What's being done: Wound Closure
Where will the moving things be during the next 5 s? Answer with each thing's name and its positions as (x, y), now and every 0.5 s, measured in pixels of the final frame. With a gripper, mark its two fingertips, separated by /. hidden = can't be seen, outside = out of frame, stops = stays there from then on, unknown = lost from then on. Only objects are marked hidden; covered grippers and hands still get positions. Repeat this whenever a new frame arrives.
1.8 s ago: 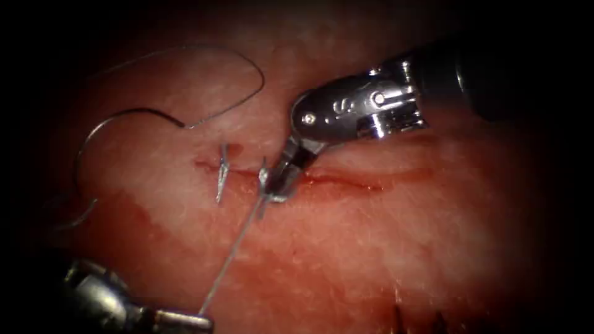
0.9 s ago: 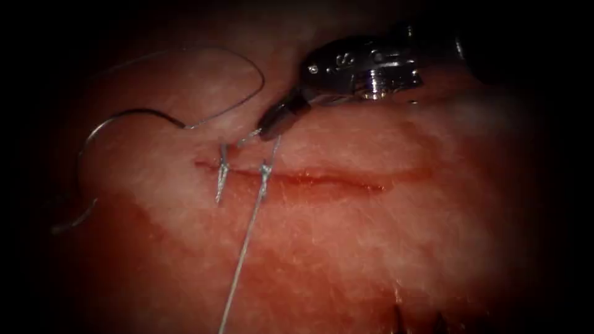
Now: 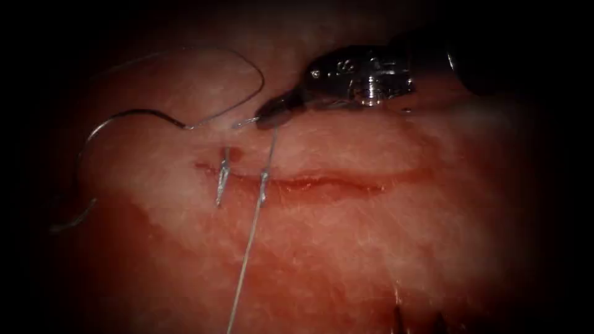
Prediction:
short gray suture strand: (253, 221) (241, 216) (245, 218) (222, 222) (203, 163) (197, 152) (193, 168) (196, 184) (199, 195) stops
left gripper: outside outside (171, 261)/(167, 279) (184, 182)/(181, 199) (251, 107)/(249, 123) (274, 97)/(272, 110) (261, 132)/(258, 142) (245, 169)/(242, 180) (246, 186)/(245, 197) (244, 190)/(243, 201) (243, 195)/(241, 207)
right gripper: (255, 118)/(259, 126) (297, 93)/(298, 135) (324, 89)/(319, 142) (247, 111)/(241, 142) (208, 150)/(205, 165) (203, 168)/(200, 181) (220, 165)/(218, 178) (235, 134)/(231, 144) (243, 123)/(238, 133) (253, 114)/(248, 121) (237, 109)/(234, 116)

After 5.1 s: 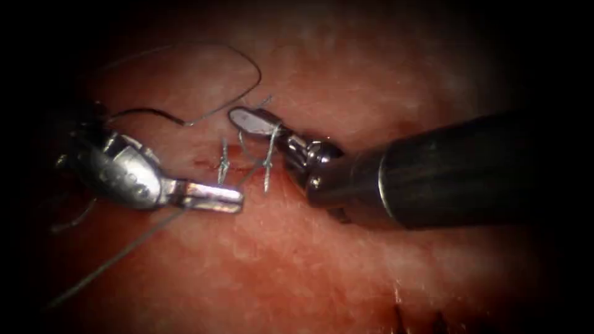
curved suture needle: (113, 130) (113, 130) (115, 135) (116, 136) (140, 108) stops
short gray suture strand: (198, 200) (195, 201) (194, 181) (227, 139) (245, 127) (253, 119) (260, 124) (261, 132) (262, 137) (262, 142) (261, 147)
long gray suture thread: (202, 74) (202, 74) (206, 84) (209, 96) (198, 74) stops
left gripper: (243, 196)/(241, 208) (239, 198)/(238, 211) (216, 175)/(214, 187) (196, 86)/(195, 98) (209, 27)/(208, 38) outside outside outside outside outside outside
right gripper: (233, 109)/(229, 115) (233, 109)/(230, 115) (242, 110)/(239, 116) (246, 131)/(242, 138) (258, 147)/(254, 156) (255, 184)/(251, 193) (263, 216)/(258, 224) (266, 226)/(261, 234) (271, 233)/(266, 242) (286, 239)/(271, 266) (294, 220)/(263, 273)

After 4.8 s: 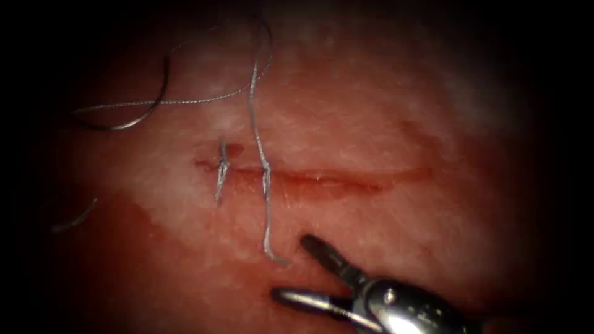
short gray suture strand: (261, 147) (262, 148) (264, 149) (264, 162) (259, 222) stops
left gripper: outside outside outside outside (277, 0)/(277, 3) (234, 60)/(234, 75) (230, 121)/(229, 145) (254, 183)/(251, 215) (277, 245)/(272, 284) (283, 259)/(278, 288) (284, 262)/(280, 275)
right gripper: (303, 238)/(272, 294) (282, 192)/(250, 242) (262, 145)/(228, 191) (240, 111)/(210, 148) (212, 129)/(207, 138) (273, 118)/(247, 155) (305, 115)/(271, 164) (317, 119)/(284, 169) (330, 123)/(298, 173) stops

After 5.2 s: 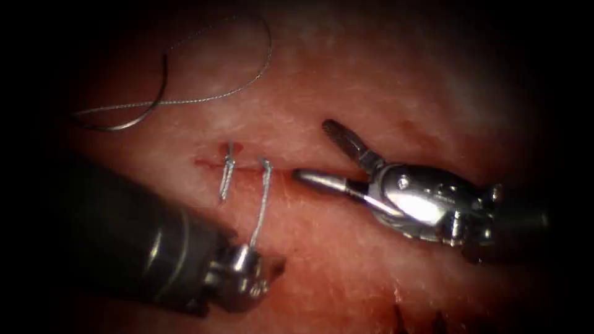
short gray suture strand: (260, 220) (261, 212) (261, 207) (261, 207) (260, 213) (259, 218) (224, 230) (137, 251) (105, 260) stops
left gripper: (284, 263)/(281, 270) (279, 247)/(278, 257) (278, 239)/(277, 250) (282, 239)/(281, 250) (282, 244)/(280, 255) (281, 249)/(280, 260) (250, 258)/(248, 269) (171, 270)/(171, 282) (121, 253)/(110, 288) (103, 209)/(84, 272) (146, 135)/(153, 195)
right gripper: (325, 122)/(292, 173) (296, 145)/(280, 202) (264, 156)/(258, 217) (228, 150)/(222, 212) (223, 161)/(219, 202) (218, 172)/(216, 193) (231, 168)/(227, 190) (270, 142)/(259, 196) (285, 132)/(272, 199) stops

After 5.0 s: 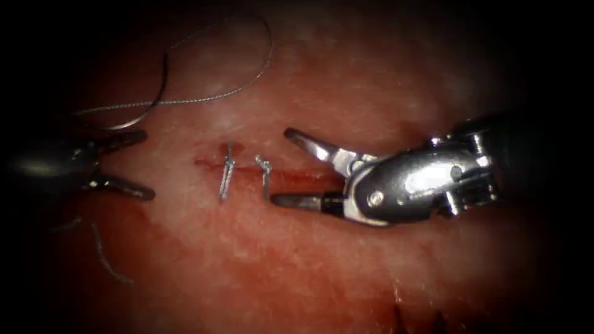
curved suture needle: (140, 108) (135, 89) (134, 97) (135, 84) (175, 148) (189, 172) (201, 177) (201, 177) (201, 177) (204, 183) (138, 121)
long gray suture thread: (198, 74) (197, 71) (191, 74) (195, 74) (195, 77) (201, 82) (221, 86) (221, 86) (221, 86) (221, 86) (181, 42)
left gripper: (146, 135)/(153, 195) (131, 111)/(138, 156) (135, 110)/(143, 160) (126, 90)/(135, 128) (180, 176)/(185, 220) (215, 189)/(218, 231) (212, 174)/(213, 229) (163, 185)/(159, 245) (200, 212)/(182, 263) (205, 227)/(193, 259) (180, 196)/(176, 208)
right gripper: (285, 133)/(271, 199) (284, 132)/(270, 199) (279, 135)/(265, 199) (277, 135)/(264, 201) (276, 135)/(263, 200) (274, 135)/(260, 202) (273, 136)/(259, 202) (272, 137)/(257, 202) stops

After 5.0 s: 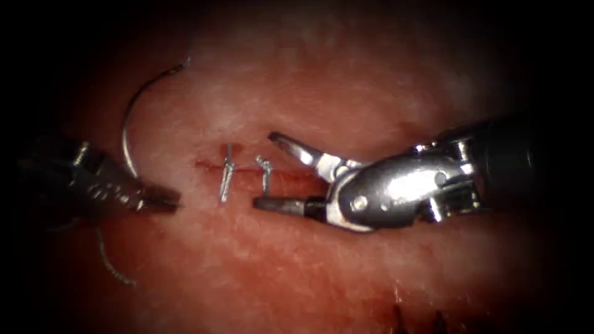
curved suture needle: (138, 121) (228, 127) (285, 137) (294, 151) (304, 165) (316, 175) (347, 177) (350, 181) (343, 176) (320, 180) (300, 191)
long gray suture thread: (181, 42) (207, 27) (231, 21) (250, 29) (270, 36) (283, 39) (291, 44) (292, 45) (285, 45) (279, 45) (275, 49)
left gripper: (180, 196)/(176, 208) (269, 221)/(262, 239) (323, 243)/(315, 263) (326, 259)/(317, 277) (329, 274)/(320, 292) (323, 263)/(313, 288) (317, 221)/(307, 262) (285, 134)/(304, 204) (290, 144)/(325, 232) (297, 155)/(335, 231) (310, 186)/(318, 208)
right gripper: (269, 135)/(253, 202) (311, 131)/(298, 194) (327, 131)/(318, 185) (305, 134)/(302, 174) (283, 138)/(286, 164) (297, 137)/(298, 155) (337, 123)/(334, 138) (343, 122)/(339, 136) (332, 115)/(330, 132) (311, 116)/(308, 135) (287, 126)/(284, 148)

